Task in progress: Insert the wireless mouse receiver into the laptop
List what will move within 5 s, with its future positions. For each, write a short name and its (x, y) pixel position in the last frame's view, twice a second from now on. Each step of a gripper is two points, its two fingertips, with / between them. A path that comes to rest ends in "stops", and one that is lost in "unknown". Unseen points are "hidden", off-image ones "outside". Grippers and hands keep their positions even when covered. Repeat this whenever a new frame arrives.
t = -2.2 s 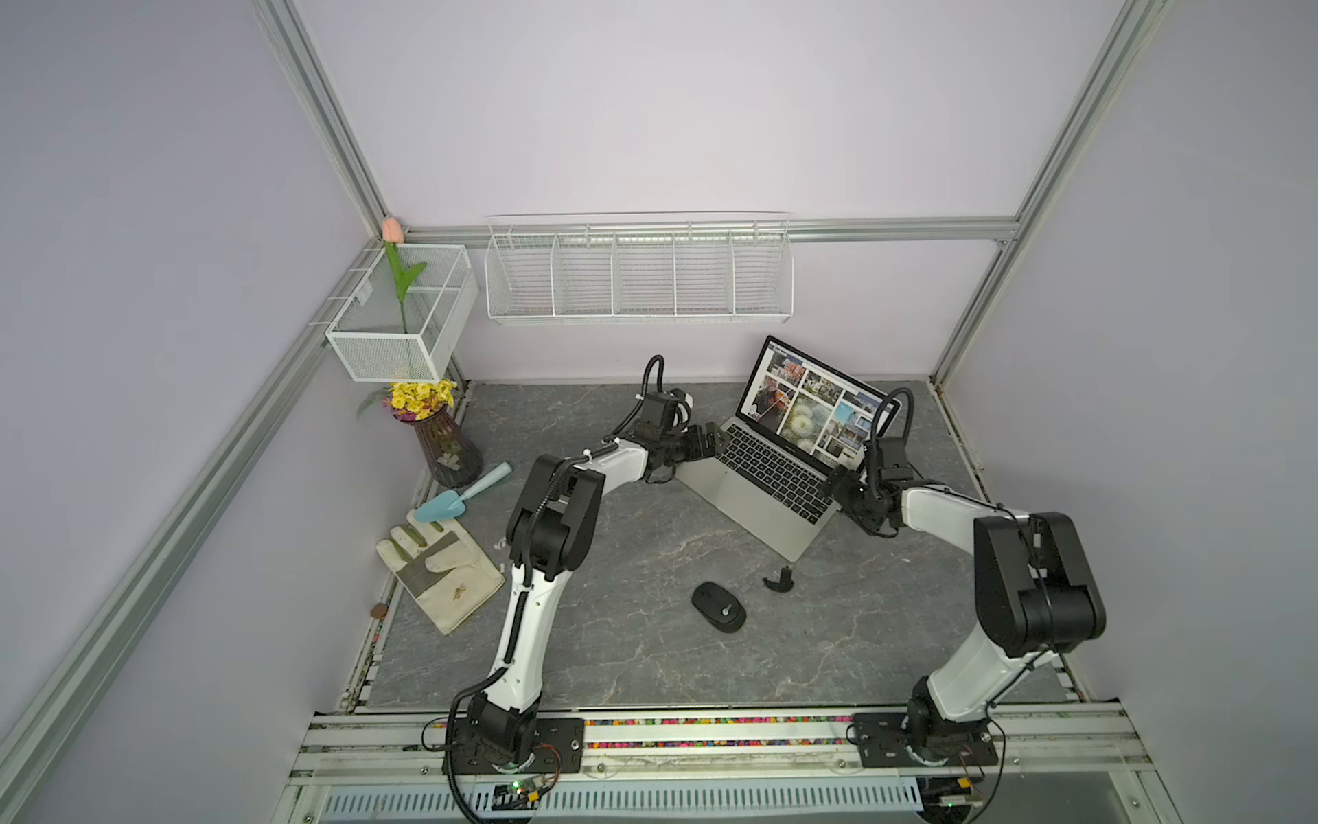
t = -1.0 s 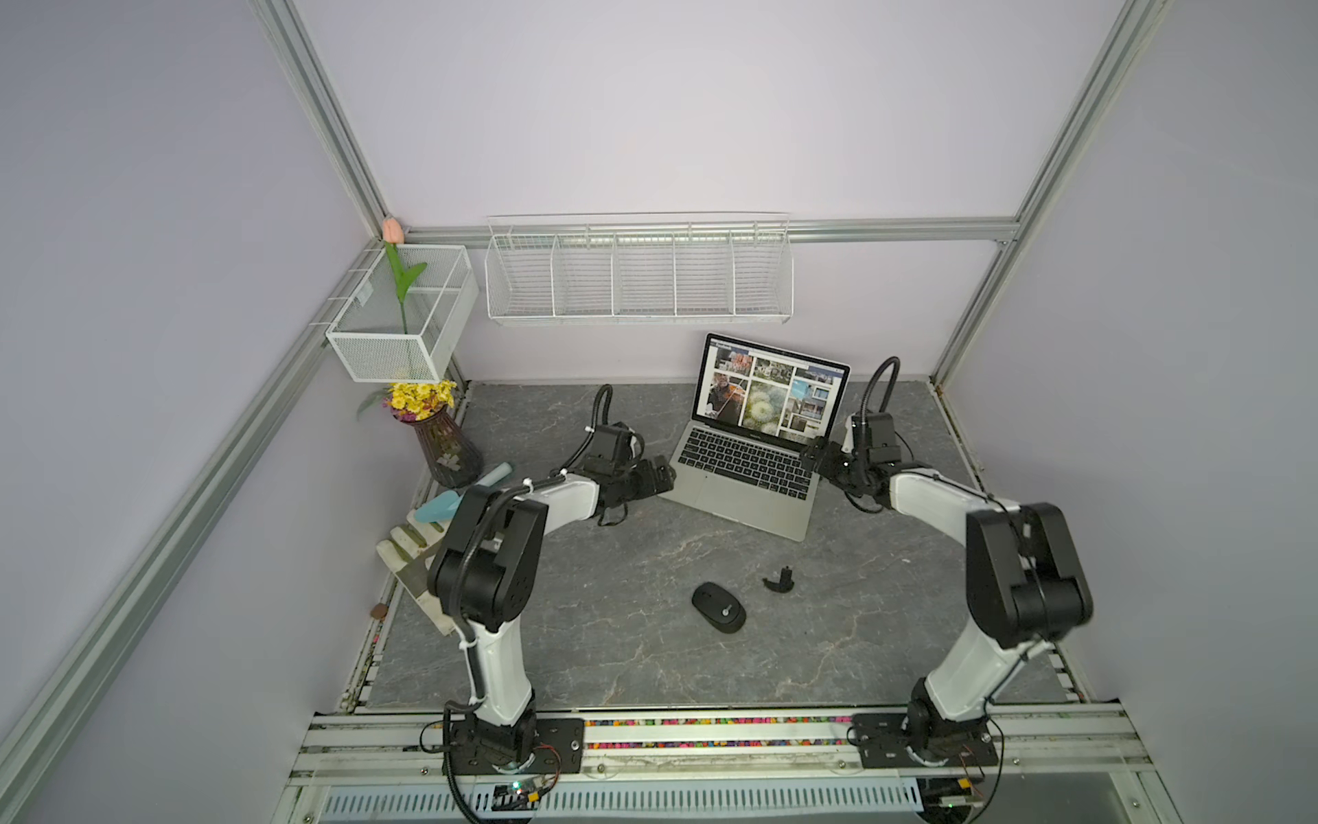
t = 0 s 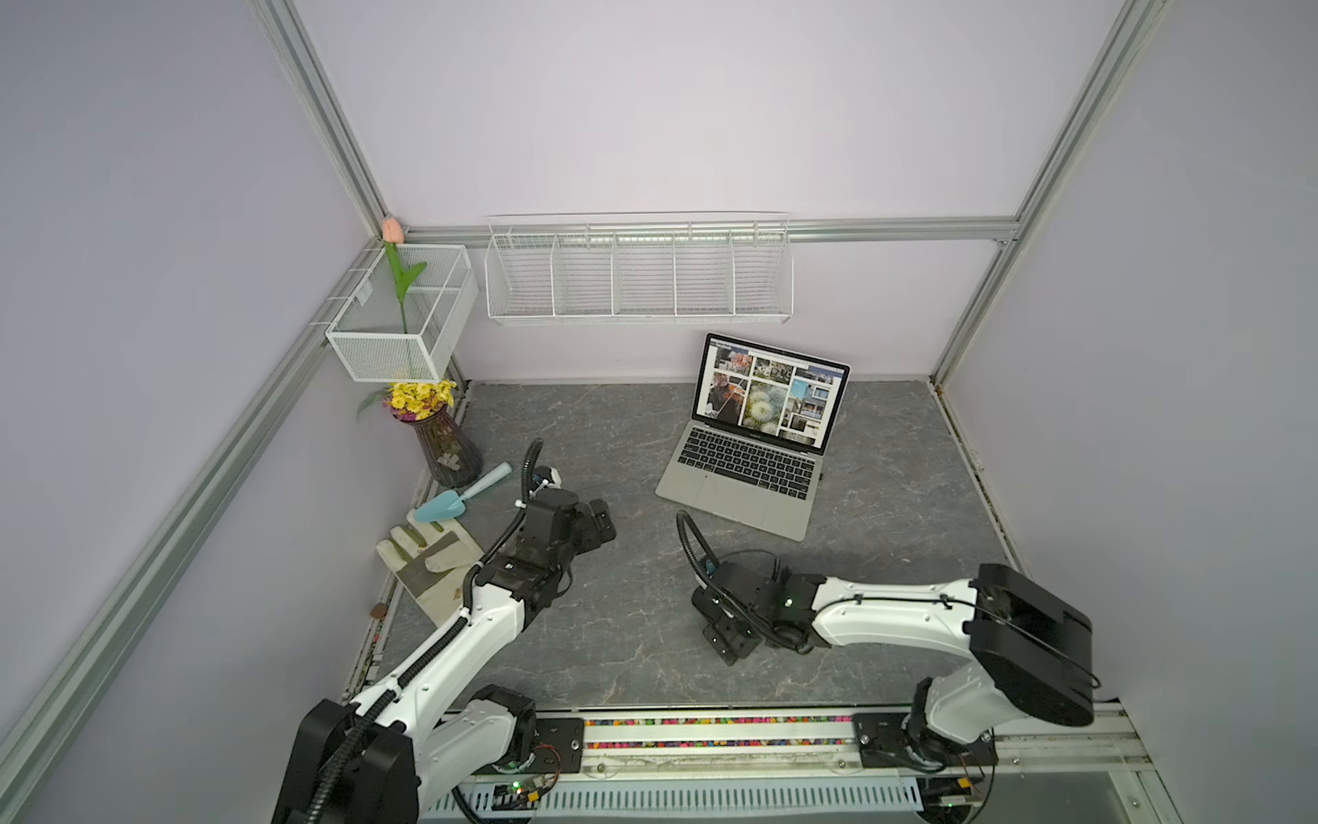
black wireless mouse: (719, 606) (717, 605) (723, 577) (761, 454) (767, 473) (760, 510) (757, 486) (756, 445) (702, 447) (639, 489) (632, 490)
robot's left gripper: (554, 524)/(604, 506) (569, 484)/(618, 470) (573, 449)/(624, 442) (647, 398)/(688, 457) (744, 482)/(734, 523) (753, 507)/(748, 525) (755, 503)/(752, 517) (739, 438)/(741, 453) (664, 456)/(672, 459) (619, 494)/(626, 492) (613, 495)/(620, 492)
robot's right gripper: (713, 635)/(746, 601) (708, 625)/(732, 600) (705, 613)/(727, 592) (767, 450)/(784, 424) (782, 519)/(778, 484) (779, 535)/(771, 498) (781, 534)/(775, 497) (820, 482)/(849, 429) (801, 518)/(845, 516) (750, 593)/(772, 571) (780, 609)/(786, 589)

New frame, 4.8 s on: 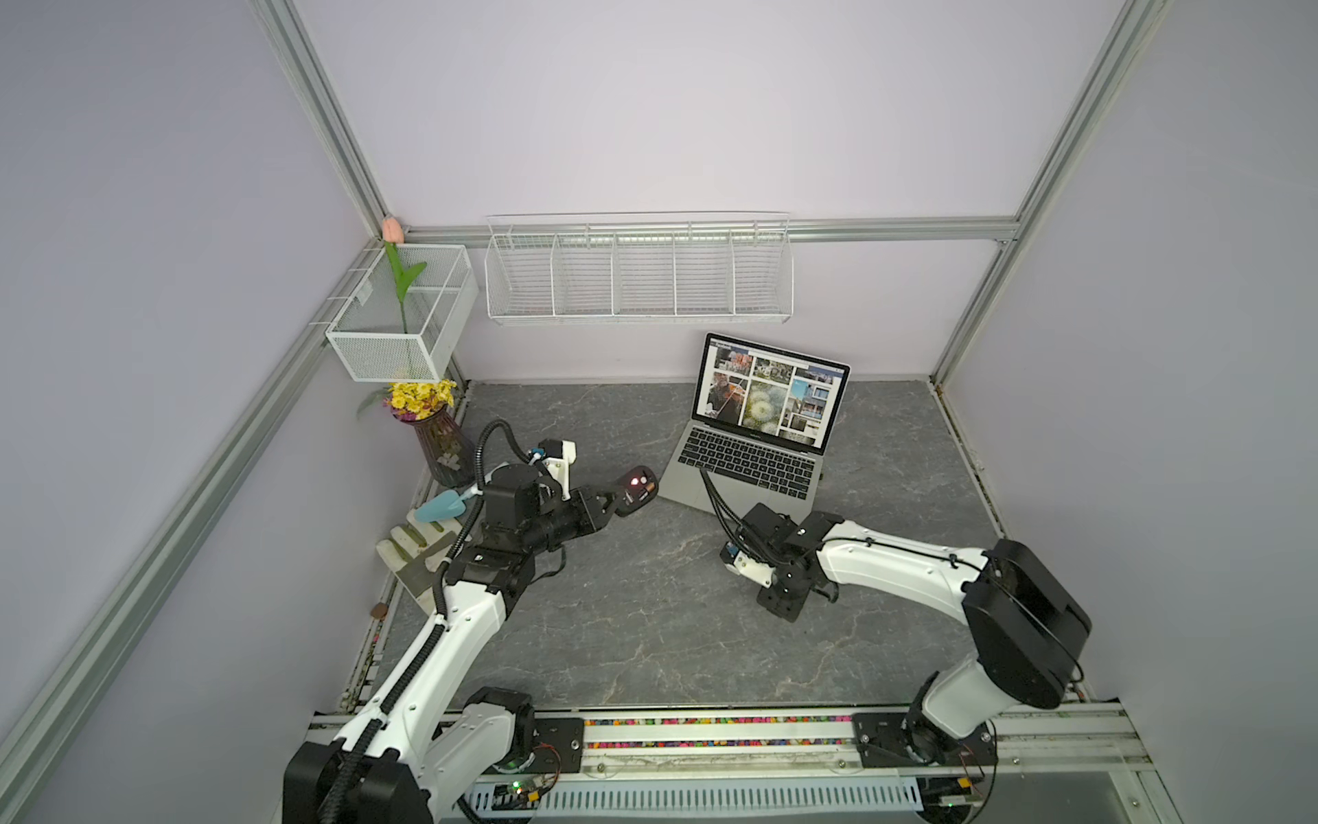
black wireless mouse: (632, 490) (632, 490) (632, 488) (632, 482) (639, 476) (671, 449) (715, 413) (723, 415) (726, 420) stops
robot's left gripper: (614, 494)/(620, 491) (612, 493)/(619, 490) (611, 491)/(617, 489) (610, 487)/(617, 485) (614, 483)/(620, 481) (640, 446)/(646, 445) (689, 403)/(692, 402) (700, 416)/(701, 414) (700, 418)/(700, 417) (701, 422)/(702, 420) (702, 429)/(703, 427)
robot's right gripper: (774, 607)/(784, 587) (776, 600)/(781, 583) (775, 596)/(778, 585) (779, 587)/(780, 582) (786, 538)/(786, 537) (829, 457)/(831, 457) (789, 405)/(789, 405) (776, 410)/(775, 410) stops

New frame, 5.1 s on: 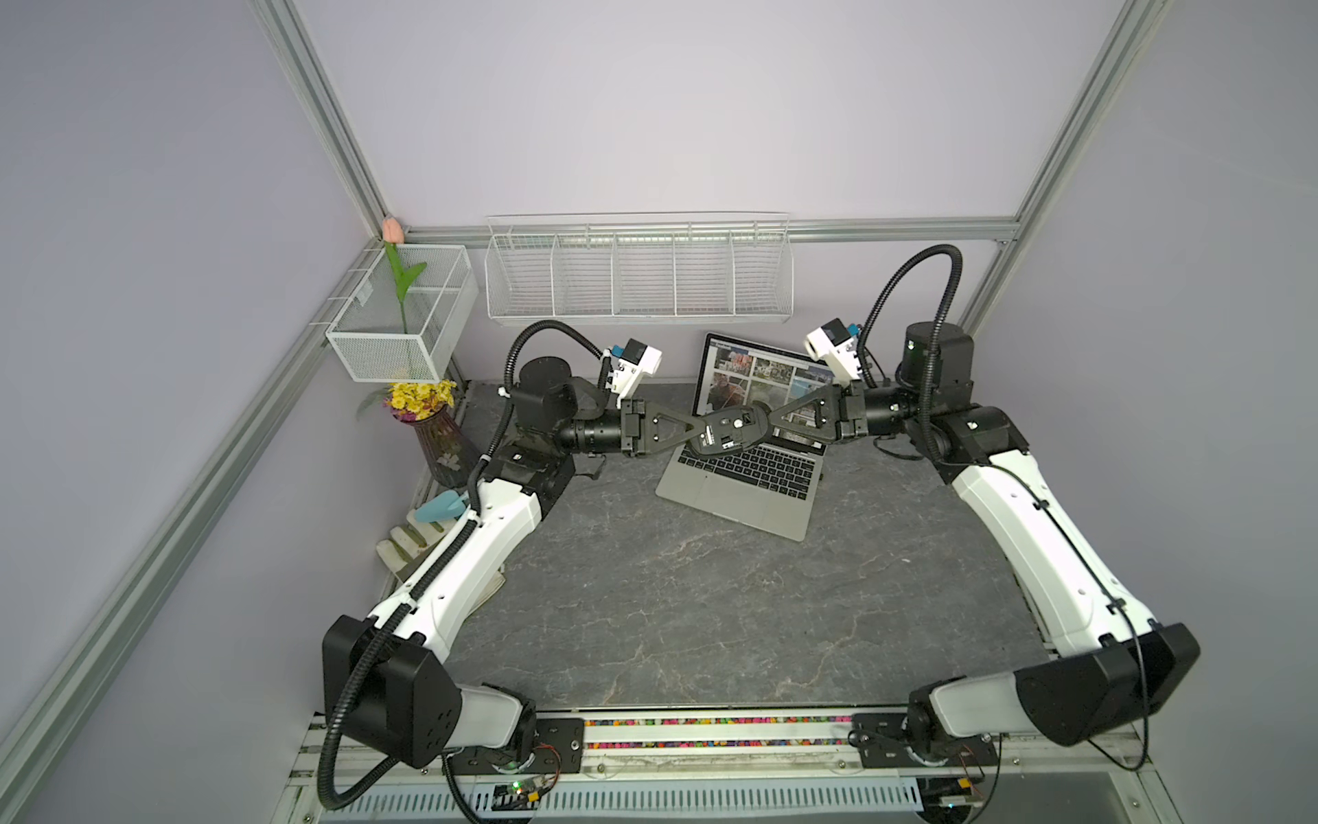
black wireless mouse: (729, 428) (729, 432) (726, 431) (727, 433) (730, 436) (711, 437) (683, 449) (672, 454) stops
small black battery cover: (756, 422) (752, 428) (748, 427) (751, 477) (757, 560) (776, 562) (781, 559) (778, 560) (763, 552) (755, 549) (816, 593)
robot's left gripper: (702, 429)/(703, 427) (703, 430)/(704, 429) (703, 431)/(704, 429) (704, 433)/(706, 431) (707, 433)/(709, 432) (693, 435)/(697, 435) (659, 446)/(666, 444) (654, 453)/(660, 451) stops
robot's right gripper: (771, 420)/(770, 420) (769, 425)/(769, 425) (763, 427)/(763, 427) (761, 420)/(763, 421) (772, 417)/(775, 419) (784, 471)/(814, 470) (771, 555)/(813, 552) (778, 558)/(794, 568) (775, 556)/(778, 558) (758, 541)/(759, 541) (825, 594)/(835, 604)

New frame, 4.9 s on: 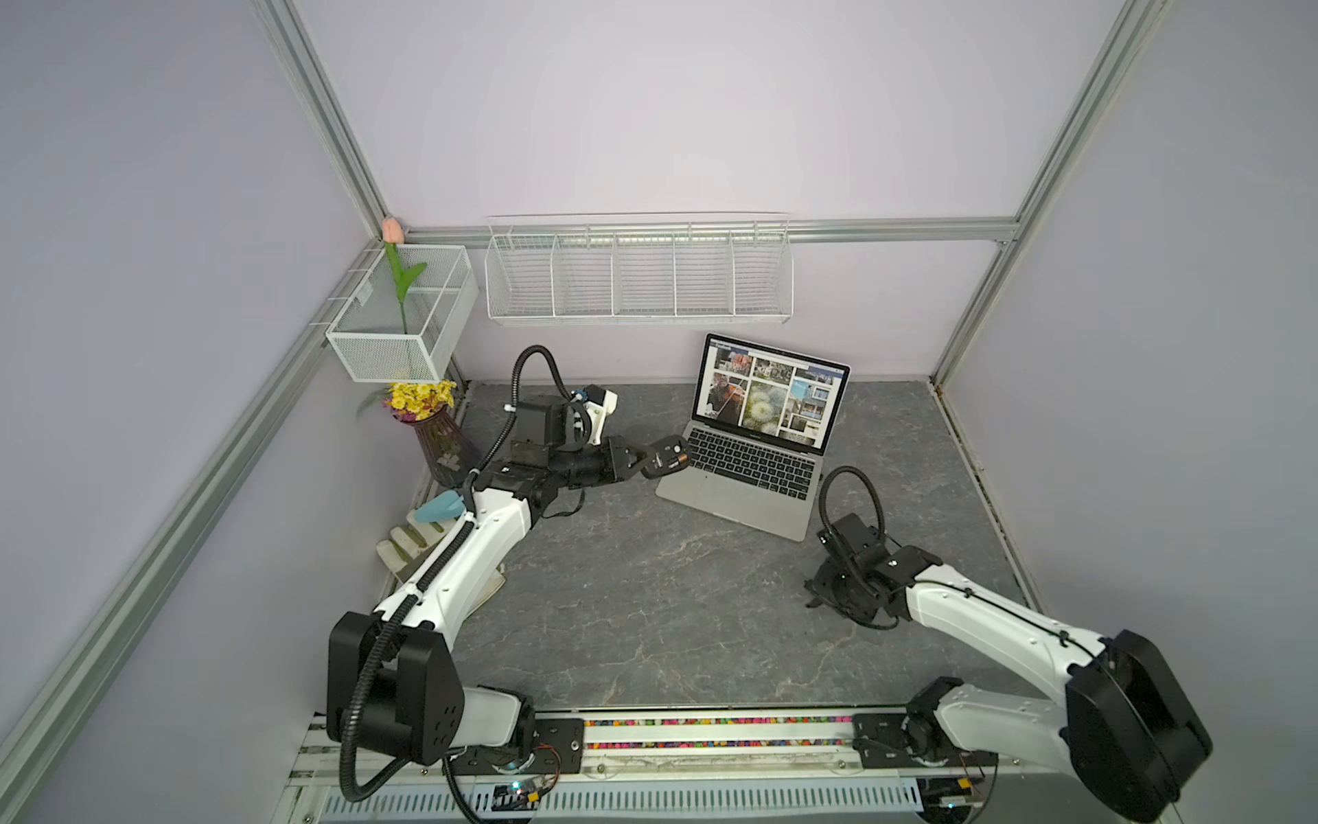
black wireless mouse: (665, 457) (665, 457) (664, 459) (660, 458) (659, 457) (659, 457) (668, 458) (689, 461) (706, 453) (713, 446) (713, 444)
small black battery cover: (816, 593) hidden hidden hidden hidden hidden hidden (774, 447) (756, 442) (744, 442) (739, 442)
robot's left gripper: (646, 455)/(652, 454) (646, 457)/(652, 455) (644, 456)/(651, 455) (641, 457)/(647, 456) (640, 457)/(646, 456) (639, 458)/(645, 456) (639, 458)/(645, 456) (649, 452)/(655, 451) (688, 443)/(691, 444) stops
robot's right gripper: (826, 591)/(829, 593) (781, 563)/(797, 590) (728, 537)/(772, 531) (795, 594)/(806, 575) (789, 583)/(795, 571) (793, 581)/(798, 571) (795, 578)/(797, 576) (797, 483)/(798, 482) (758, 438)/(759, 438) stops

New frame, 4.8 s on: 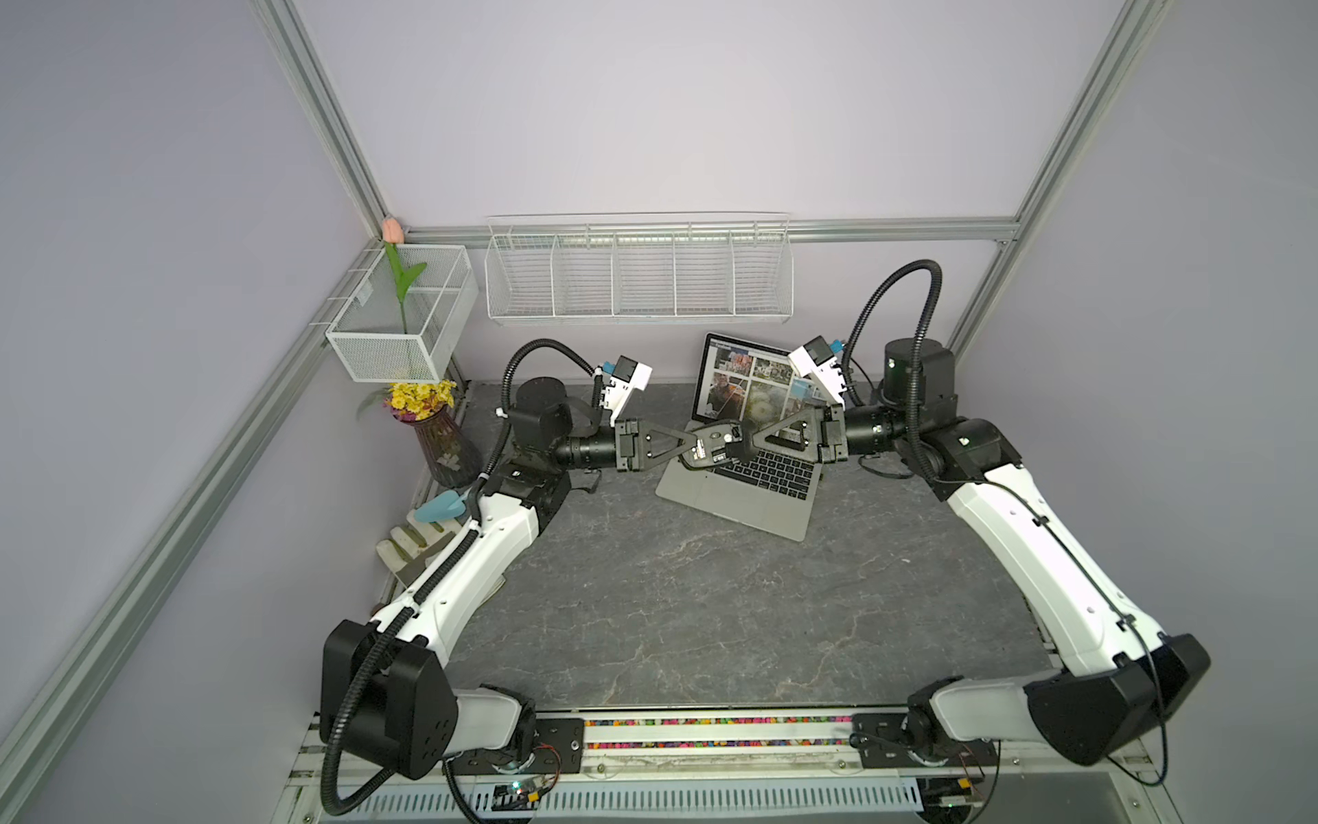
robot's right gripper: (754, 442)/(754, 442) (753, 442)/(753, 442) (753, 440)/(753, 440) (754, 440)/(754, 440) (755, 440)/(756, 440) (780, 433)/(799, 428) (758, 436)/(766, 432) (750, 436)/(755, 433) (744, 434)/(746, 432) (734, 431)/(741, 426) (754, 449)/(769, 426)

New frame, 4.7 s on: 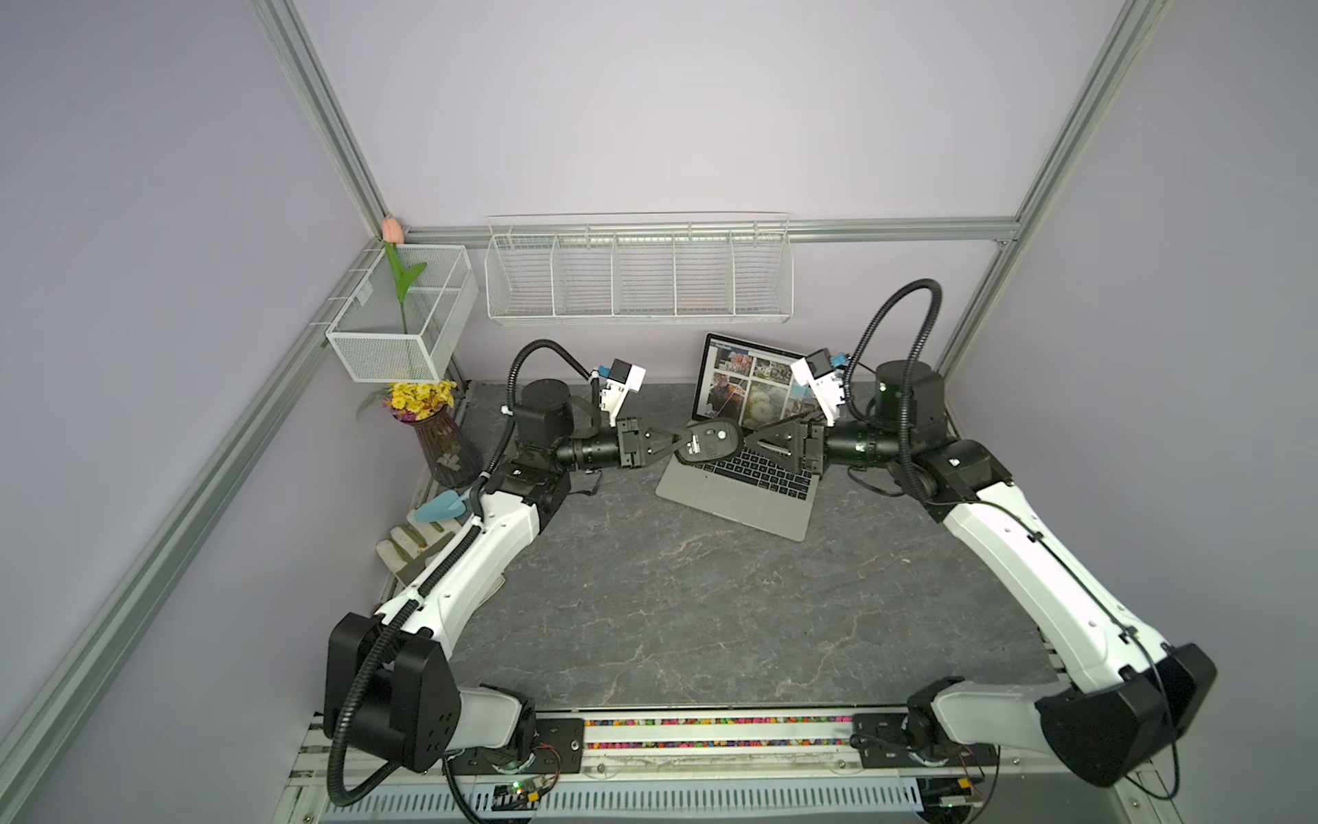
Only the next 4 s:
black wireless mouse: (708, 441) (716, 466) (724, 491) (723, 484) (855, 507) (851, 527) (857, 522) stops
robot's left gripper: (687, 437)/(689, 436) (697, 462)/(700, 467) (703, 471)/(703, 479) (706, 462)/(706, 469) (586, 425)/(630, 416) (510, 461)/(561, 434) (466, 494)/(518, 460) (476, 528)/(530, 512) (492, 502)/(544, 491)
robot's right gripper: (747, 440)/(760, 431) (742, 466)/(757, 434) (728, 506)/(734, 482) (723, 489)/(726, 478) (850, 500)/(864, 493) (875, 522)/(885, 512) (832, 525)/(869, 499) (885, 516)/(932, 523) (857, 491)/(900, 492)

